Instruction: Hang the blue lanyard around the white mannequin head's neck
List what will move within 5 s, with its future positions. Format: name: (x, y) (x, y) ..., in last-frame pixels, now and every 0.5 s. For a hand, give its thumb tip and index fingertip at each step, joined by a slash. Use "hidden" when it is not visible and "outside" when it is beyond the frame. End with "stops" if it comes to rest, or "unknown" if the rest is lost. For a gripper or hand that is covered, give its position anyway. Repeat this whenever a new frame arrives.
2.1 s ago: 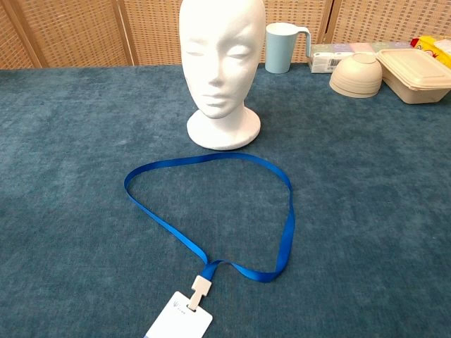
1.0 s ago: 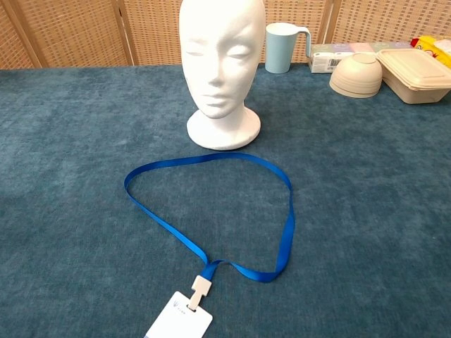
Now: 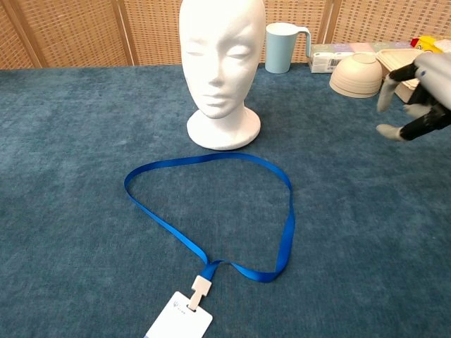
right robot hand: (378, 128)/(381, 110) (335, 149)/(338, 133) (308, 165)/(310, 148) (289, 180)/(290, 164) (278, 181)/(280, 166) (279, 183)/(281, 168) (281, 180)/(285, 166) (284, 177)/(287, 163) (283, 178)/(287, 166) (281, 176)/(285, 169) (282, 173)/(286, 171)

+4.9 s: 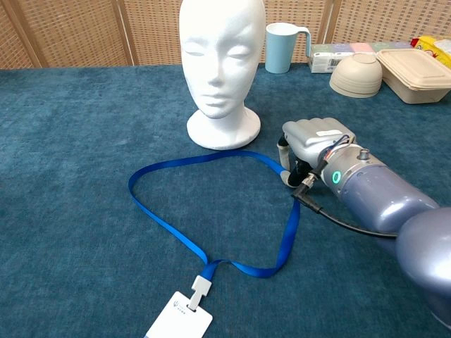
left robot hand: outside outside outside outside (92, 139)/(61, 132) (115, 149)/(87, 143) (137, 162)/(113, 157) (144, 172)/(128, 166) (141, 179)/(131, 168) (145, 179)/(133, 164) (147, 176)/(134, 162)
right robot hand: (283, 173)/(286, 170) (281, 174)/(285, 172) (282, 171)/(286, 169) (280, 173)/(284, 171) (282, 175)/(286, 173) (285, 177)/(288, 175) (287, 177)/(291, 175) (290, 178)/(294, 176) stops

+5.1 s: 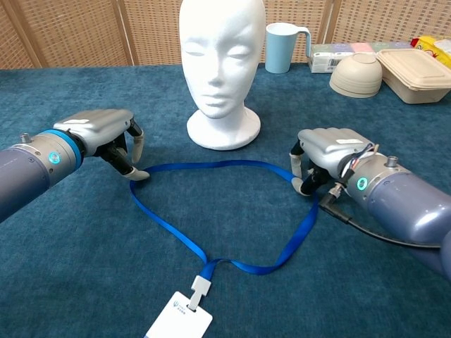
blue lanyard with badge: (218, 242) (220, 242) (221, 242) (221, 242) (219, 240) (215, 234) (209, 214) (207, 156) (211, 101) (217, 73) (223, 60)
left robot hand: (148, 175)/(135, 162) (149, 171)/(139, 166) (150, 171)/(139, 168) (148, 167)/(138, 165) (146, 160)/(136, 158) (140, 143)/(129, 142) (139, 106)/(127, 105) (134, 36)/(121, 35) outside outside outside
right robot hand: (294, 180)/(297, 177) (296, 180)/(300, 178) (298, 180)/(301, 178) (298, 179)/(302, 177) (297, 176)/(301, 174) (293, 162)/(297, 161) (296, 122)/(300, 119) (312, 53)/(316, 49) outside outside outside

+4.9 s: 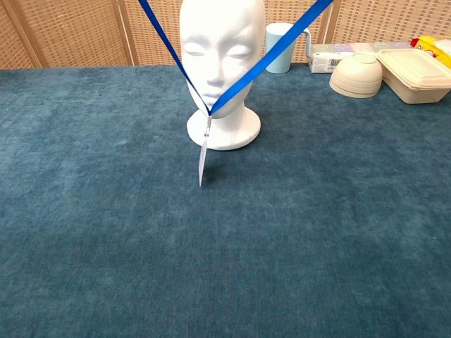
blue lanyard with badge: (222, 60) (228, 61) (227, 67) (227, 67) (227, 69) (227, 72) (229, 75) (230, 91) (225, 149) stops
left robot hand: outside outside outside outside outside outside (148, 6)/(137, 3) (151, 19)/(138, 8) (149, 24)/(137, 3) (121, 27)/(112, 2) outside

